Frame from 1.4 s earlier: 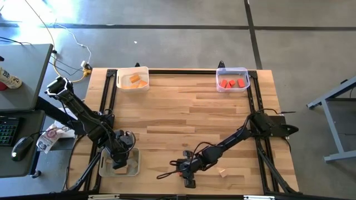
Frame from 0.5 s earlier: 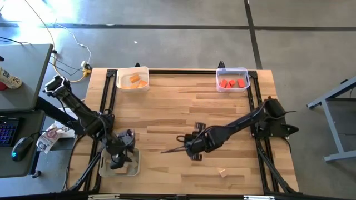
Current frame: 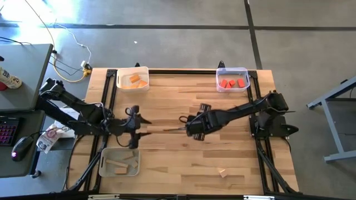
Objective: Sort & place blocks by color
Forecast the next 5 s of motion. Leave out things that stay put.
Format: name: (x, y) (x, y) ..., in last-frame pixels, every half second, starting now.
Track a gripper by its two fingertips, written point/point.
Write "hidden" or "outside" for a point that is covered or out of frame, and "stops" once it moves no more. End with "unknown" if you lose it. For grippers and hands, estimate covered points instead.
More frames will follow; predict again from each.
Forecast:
robot's left gripper: (152, 125)/(152, 134) (156, 110)/(157, 119) (155, 104)/(156, 112) (156, 106)/(157, 115) stops
robot's right gripper: (196, 122)/(197, 118) (203, 105)/(205, 101) (213, 92)/(215, 88) (224, 86)/(227, 83) (219, 78)/(222, 76) (222, 80)/(225, 79) (223, 81)/(230, 78) (221, 92)/(227, 88) (217, 115)/(222, 111) (218, 138)/(223, 132) (223, 159)/(224, 151)

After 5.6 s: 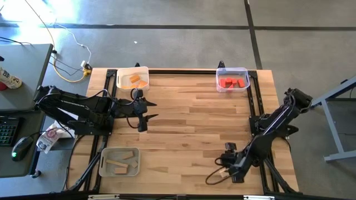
plain wooden cube: (223, 173) hidden hidden hidden hidden hidden (181, 121) (173, 114) (168, 110) stops
robot's left gripper: (157, 106)/(158, 114) (158, 105)/(159, 114) (158, 105)/(159, 114) (158, 105)/(159, 114) (158, 105)/(159, 114) (158, 105)/(159, 113) (155, 91)/(159, 98) (156, 92)/(159, 97) (160, 99)/(161, 103) (163, 102)/(162, 106) (165, 103)/(164, 107)
robot's right gripper: (225, 171)/(224, 162) (225, 176)/(223, 168) (224, 177)/(222, 169) (221, 173)/(221, 169) (206, 155)/(206, 151) (191, 135)/(192, 132) (181, 123)/(181, 119) (171, 116)/(172, 112) (165, 112)/(166, 108) stops

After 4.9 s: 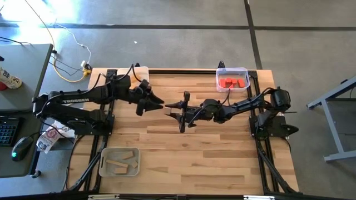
plain wooden cube: (167, 111) (167, 111) (168, 110) (168, 112) (162, 109) (162, 110) (157, 113) (143, 130) (130, 145) hidden hidden
robot's left gripper: (164, 103)/(163, 107) (166, 104)/(165, 108) (166, 104)/(164, 109) (166, 104)/(165, 109) (166, 108)/(164, 113) (166, 110)/(164, 112) (162, 112)/(161, 115) (146, 129)/(146, 132) (131, 146)/(130, 150) (126, 155)/(125, 159) (127, 157)/(126, 161)
robot's right gripper: (165, 112)/(165, 108) (165, 111)/(165, 107) (165, 111)/(166, 107) (165, 113)/(166, 109) (160, 111)/(160, 107) (160, 112)/(160, 107) (162, 113)/(163, 106) (165, 106)/(167, 99) (165, 103)/(168, 95) stops

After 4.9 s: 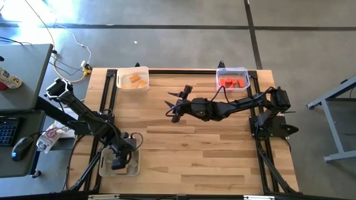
robot's left gripper: (127, 157)/(126, 161) (127, 155)/(127, 163) (140, 146)/(137, 154) (145, 125)/(142, 133) (146, 120)/(143, 128) (143, 117)/(141, 125) (139, 115)/(137, 123) (138, 117)/(136, 125) (139, 113)/(138, 122) stops
robot's right gripper: (165, 101)/(168, 93) (166, 102)/(169, 95) (170, 100)/(173, 93) (185, 100)/(187, 93) (199, 96)/(201, 89) (214, 98)/(217, 92) (219, 103)/(222, 97) (219, 112)/(220, 106) (224, 103)/(226, 97) stops

